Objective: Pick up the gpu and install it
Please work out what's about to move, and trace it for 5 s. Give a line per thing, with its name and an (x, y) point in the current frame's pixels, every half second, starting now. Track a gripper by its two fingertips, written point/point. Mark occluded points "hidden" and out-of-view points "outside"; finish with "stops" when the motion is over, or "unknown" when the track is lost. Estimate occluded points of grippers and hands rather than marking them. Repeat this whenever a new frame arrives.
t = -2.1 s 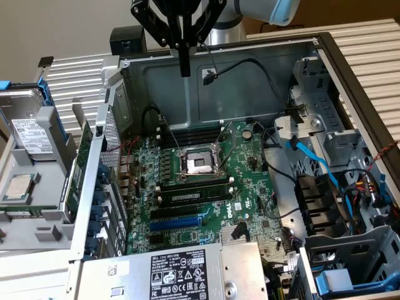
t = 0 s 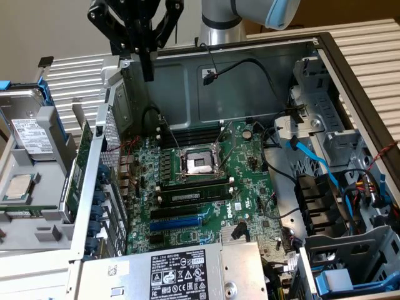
black two-finger gripper: (147, 81)/(151, 81) (132, 82)/(136, 82) (116, 84)/(121, 84) (101, 86)/(106, 86) (86, 88)/(91, 87) (71, 89)/(76, 89) (56, 92)/(61, 91) (41, 94)/(46, 93) (26, 96)/(31, 95) (11, 98)/(17, 97) (3, 99)/(5, 98)

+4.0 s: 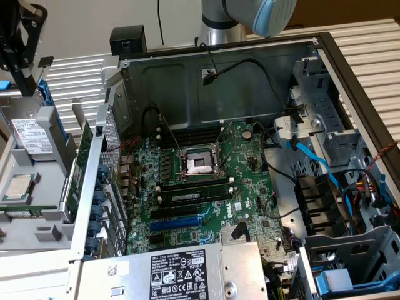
black two-finger gripper: (26, 96)/(31, 95) (11, 98)/(17, 97) (3, 99)/(5, 98) (0, 100)/(1, 99) (0, 100)/(1, 99) (0, 101)/(1, 100) (0, 102)/(3, 101) (1, 104)/(6, 102) (5, 107)/(11, 105) (11, 110)/(16, 109) (16, 114)/(22, 113)

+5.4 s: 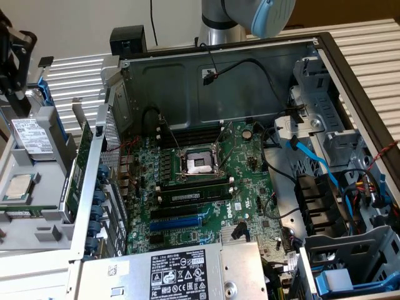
black two-finger gripper: (21, 117)/(26, 116) (22, 118)/(27, 117) (23, 119)/(28, 118) (24, 121)/(30, 119) (27, 125)/(33, 123) (31, 128)/(36, 127) (33, 130)/(38, 128) (34, 130)/(39, 128) (36, 130)/(41, 128) stops

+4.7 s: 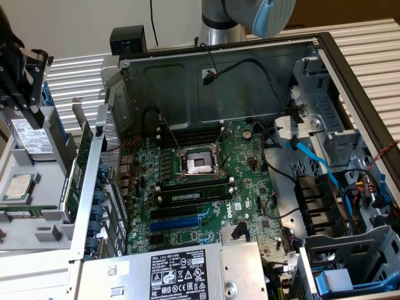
black two-finger gripper: (36, 130)/(41, 128) (37, 134)/(42, 132) (39, 137)/(45, 135) (39, 141)/(47, 139) (37, 145)/(55, 140) (36, 148)/(62, 141) (39, 150)/(63, 144) (42, 152)/(64, 146) (43, 156)/(64, 150) (44, 160)/(65, 154) (46, 165)/(67, 159)

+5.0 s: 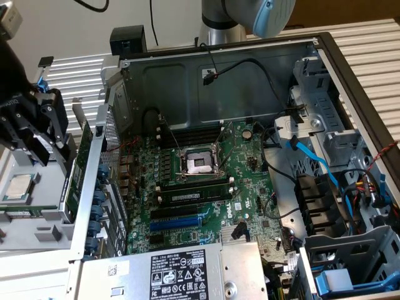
black two-finger gripper: (46, 165)/(67, 159) (48, 169)/(69, 164) (51, 173)/(71, 168) (53, 177)/(73, 172) (55, 180)/(75, 176) (56, 182)/(77, 178) (58, 183)/(78, 178) (59, 184)/(79, 179) stops

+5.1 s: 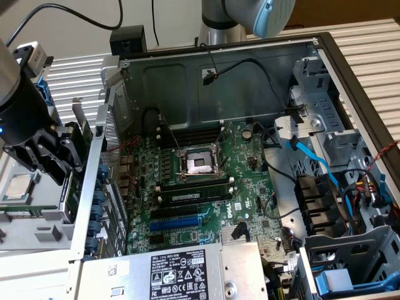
black two-finger gripper: (61, 185)/(80, 181) (63, 185)/(77, 181) (65, 186)/(76, 182) (66, 186)/(76, 182) (66, 186)/(76, 182) (66, 186)/(76, 182) (66, 186)/(76, 182) stops

